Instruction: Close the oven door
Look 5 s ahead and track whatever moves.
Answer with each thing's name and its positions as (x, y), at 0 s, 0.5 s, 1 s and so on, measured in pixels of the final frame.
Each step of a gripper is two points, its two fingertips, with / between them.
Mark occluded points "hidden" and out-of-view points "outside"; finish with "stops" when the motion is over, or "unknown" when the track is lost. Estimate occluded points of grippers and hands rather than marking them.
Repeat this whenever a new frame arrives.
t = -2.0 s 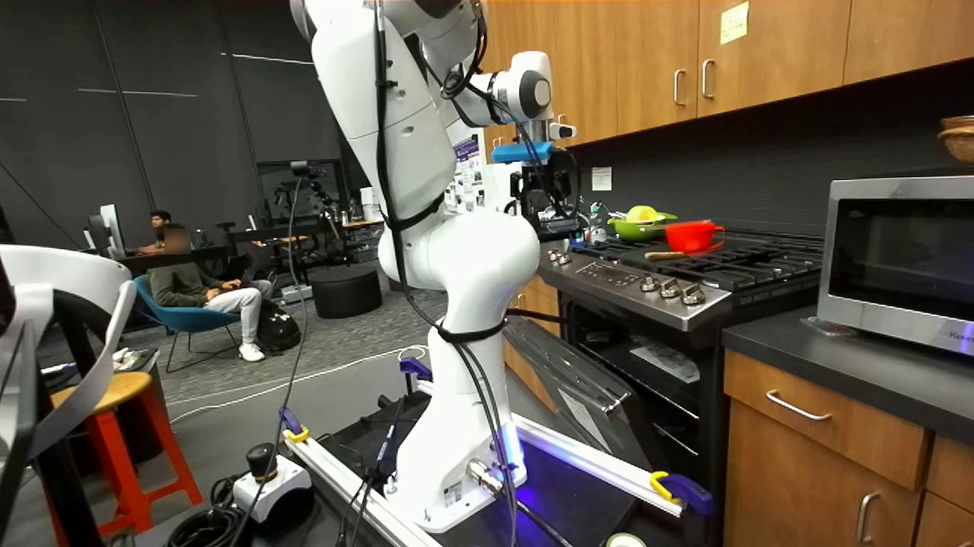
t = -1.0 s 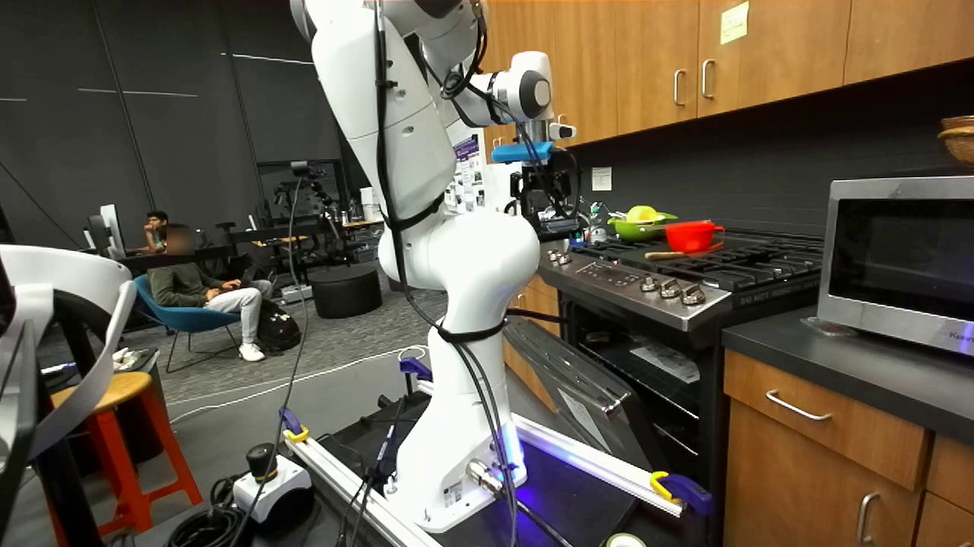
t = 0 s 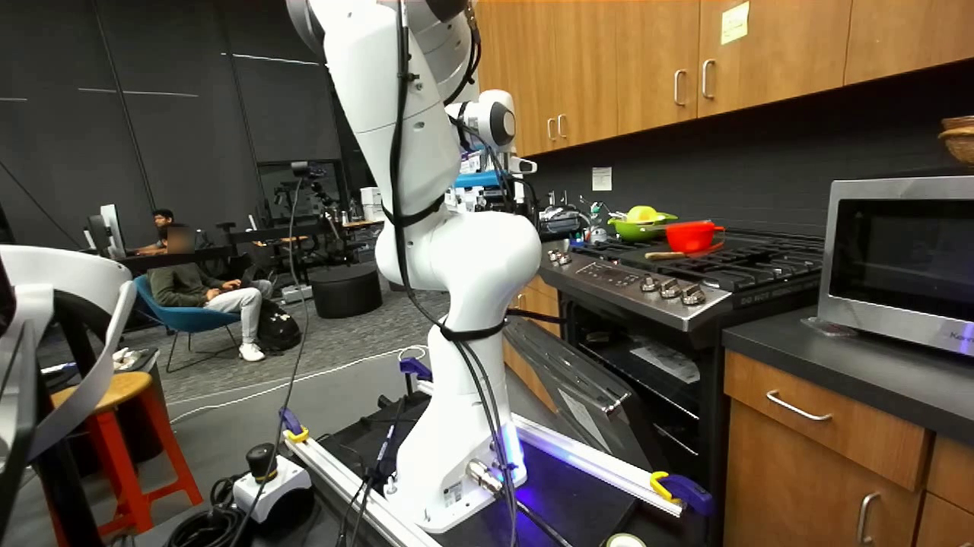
gripper: (516, 247)/(488, 246) (509, 266)/(482, 263) (508, 275)/(483, 272) (510, 292)/(485, 288) (515, 309)/(489, 304) (508, 313)/(481, 309) (512, 321)/(484, 315) (491, 329)/(460, 325) (468, 326)/(436, 325) (465, 326)/(434, 324) (478, 327)/(449, 324)

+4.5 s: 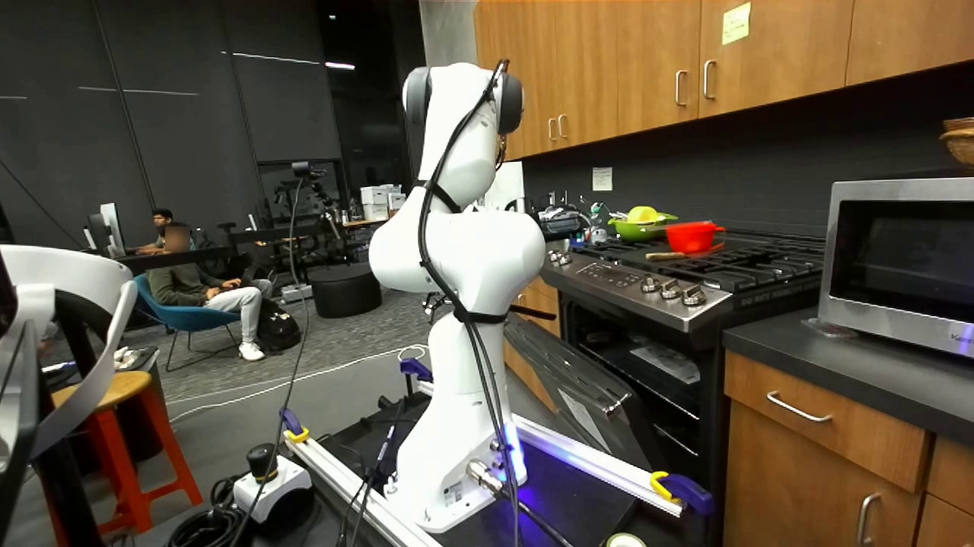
black oven door: (587, 403) (587, 403) (587, 403) (587, 403) (587, 403) (587, 403) (588, 403) (594, 402) (609, 399) (624, 396) (629, 395)
gripper: (464, 326)/(432, 324) (479, 327)/(449, 324) (472, 339)/(443, 336) (484, 359)/(455, 356) (491, 362)/(463, 358) (497, 371)/(469, 367) (504, 375)/(477, 372) (511, 370)/(484, 368) (530, 364)/(503, 365) (581, 348)/(556, 357) (583, 348)/(558, 358)

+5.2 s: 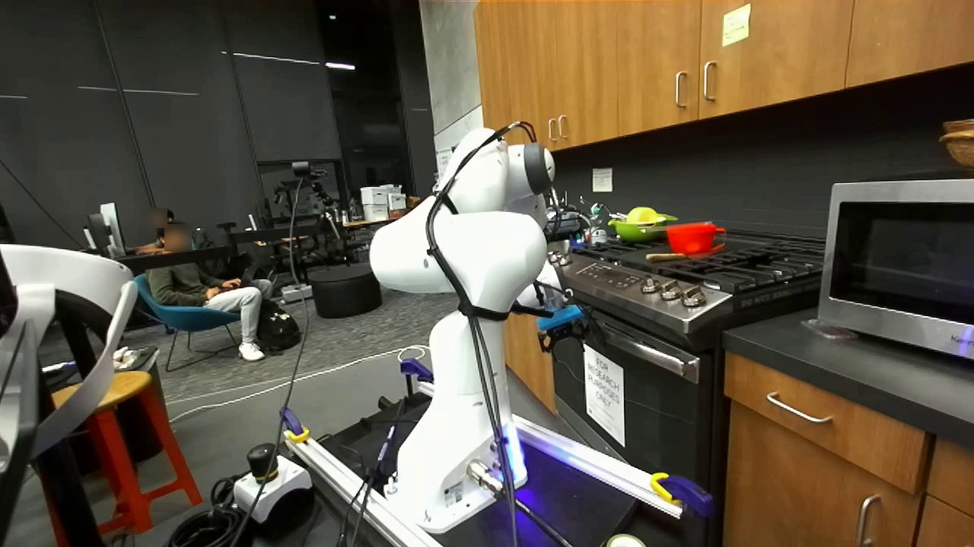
gripper: (583, 349)/(558, 358) (562, 342)/(536, 350) (545, 331)/(518, 338) (542, 316)/(514, 323) (538, 284)/(510, 290) (545, 258)/(516, 264) (556, 253)/(525, 260) (560, 248)/(529, 259) (556, 217)/(526, 232) stops

